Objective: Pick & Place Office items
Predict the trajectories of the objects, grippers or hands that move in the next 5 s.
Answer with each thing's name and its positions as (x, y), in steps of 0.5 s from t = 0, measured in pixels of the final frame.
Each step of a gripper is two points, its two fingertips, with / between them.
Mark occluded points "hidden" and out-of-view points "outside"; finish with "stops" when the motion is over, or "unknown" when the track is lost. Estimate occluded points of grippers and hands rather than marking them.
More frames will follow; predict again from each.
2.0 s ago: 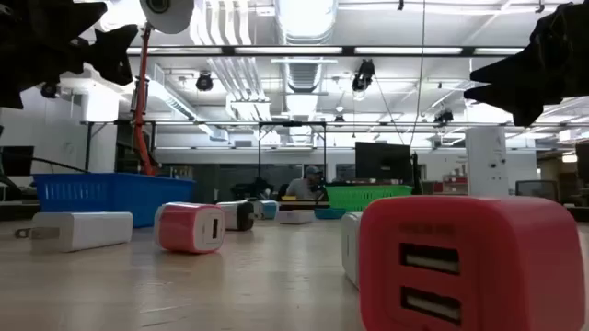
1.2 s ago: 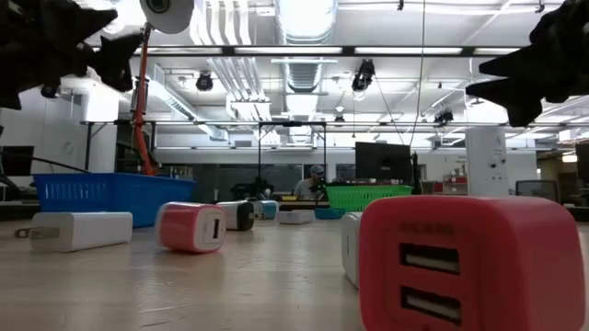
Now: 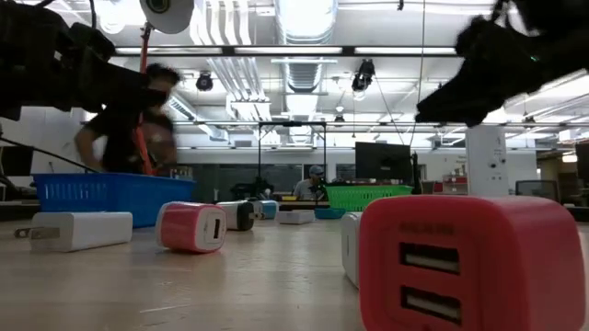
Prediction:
robot's left gripper: (166, 97)/(150, 82) (167, 106)/(152, 92) (167, 108)/(153, 95) (168, 107)/(153, 94) (168, 106)/(153, 93) (167, 110)/(153, 98) stops
robot's right gripper: (415, 109)/(414, 119) (394, 142)/(397, 140) (387, 146)/(389, 144) (418, 170)/(421, 166) (426, 171)/(428, 166) (443, 181)/(447, 181) (454, 222)/(459, 216) (416, 200)/(432, 199) (411, 205)/(437, 204) (409, 205)/(440, 202) (406, 212)/(439, 209)

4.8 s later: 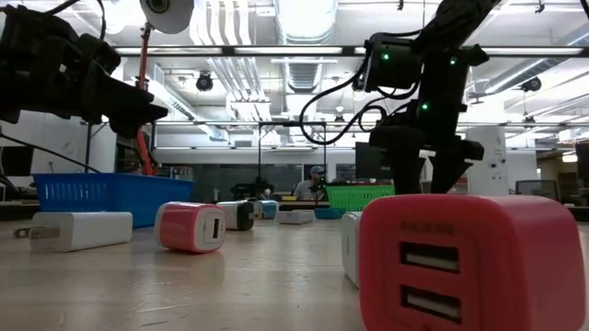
flat black device: hidden hidden hidden hidden hidden hidden hidden hidden (343, 194) (322, 143) (329, 118)
robot's right gripper: (401, 204)/(434, 203) (409, 221)/(442, 217) (408, 224)/(434, 221) (410, 224)/(427, 223) (416, 229)/(426, 228) (413, 229)/(422, 229) (389, 225)/(396, 224) (378, 219)/(383, 217) (335, 193)/(340, 193) (315, 141)/(320, 143) (327, 102)/(328, 106)

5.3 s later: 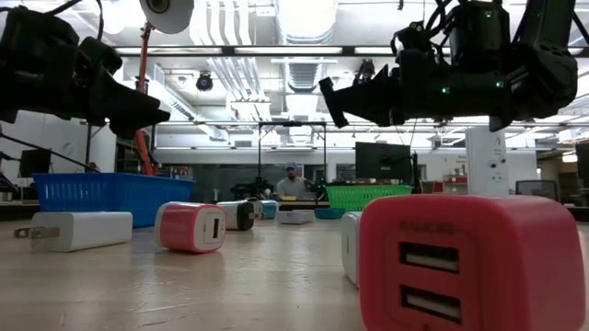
flat black device: (333, 102) (334, 117) (340, 130) (349, 150) (360, 166) (364, 167) (369, 167) (370, 173) (366, 187) (372, 194) hidden
robot's right gripper: (326, 100)/(327, 104) (326, 115)/(330, 118) (333, 127)/(337, 129) (342, 148)/(348, 149) (353, 166)/(360, 167) (362, 182)/(370, 182) (362, 167)/(368, 166) (366, 172)/(371, 173) (359, 190)/(364, 190) (366, 198)/(370, 198) (366, 201)/(371, 201)

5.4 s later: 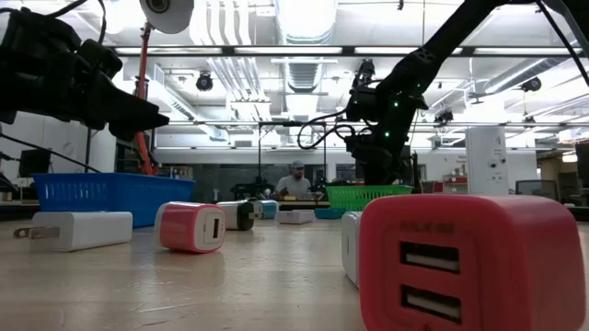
robot's left gripper: (168, 122)/(157, 112) (168, 122)/(157, 112) (168, 122)/(157, 112) (167, 125)/(156, 115) (167, 126)/(156, 116) (167, 126)/(155, 115) (167, 123)/(154, 112) (165, 107)/(146, 93) (172, 105)/(152, 91) (193, 111)/(170, 98) (216, 126)/(196, 114)
robot's right gripper: (366, 201)/(370, 201) (372, 207)/(377, 207) (374, 211)/(380, 211) (367, 205)/(375, 205) (364, 196)/(373, 195) (333, 165)/(341, 164) (301, 88)/(308, 92) (319, 47)/(324, 54) (330, 35)/(335, 41) (356, 12)/(355, 23) outside/(404, 15)

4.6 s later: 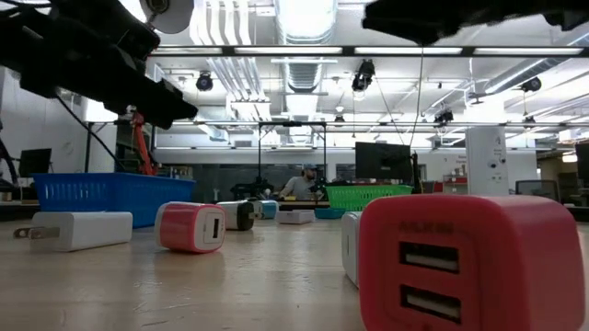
white and black USB charger: (235, 216) (235, 216) (235, 216) (235, 216) (235, 216) (235, 216) (234, 216) (232, 216) (233, 216) (236, 213) (242, 204)
robot's left gripper: (197, 114)/(174, 101) (223, 128)/(204, 116) (232, 161)/(208, 152) (240, 176)/(217, 170) (240, 180)/(220, 178) (238, 189)/(219, 189) (240, 214)/(222, 219) (241, 214)/(223, 218) (237, 215)/(228, 218) (235, 216)/(224, 219) (245, 206)/(232, 206)
robot's right gripper: (366, 12)/(364, 24) (422, 2)/(412, 19) (441, 29)/(429, 45) (456, 27)/(439, 43) (471, 39)/(455, 55) stops

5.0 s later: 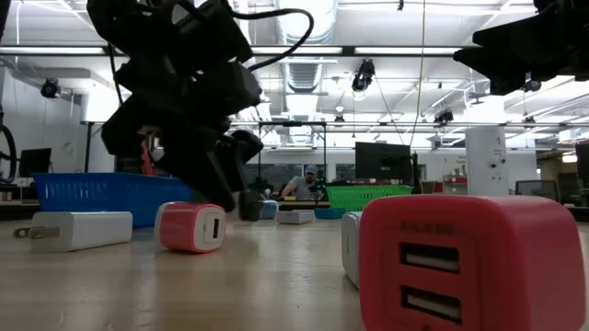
white and black USB charger: (242, 204) (279, 158) (294, 105) (272, 90) (247, 89) (220, 97) (193, 106) (180, 107) (152, 106) (151, 126) (149, 131)
robot's left gripper: (245, 206)/(232, 206) (287, 154)/(274, 152) (298, 105)/(291, 100) (271, 80)/(265, 72) (266, 102)/(261, 95) (217, 92)/(210, 85) (195, 105)/(187, 98) (185, 108)/(178, 103) (160, 111)/(150, 106) (158, 130)/(148, 127) (156, 135)/(145, 132)

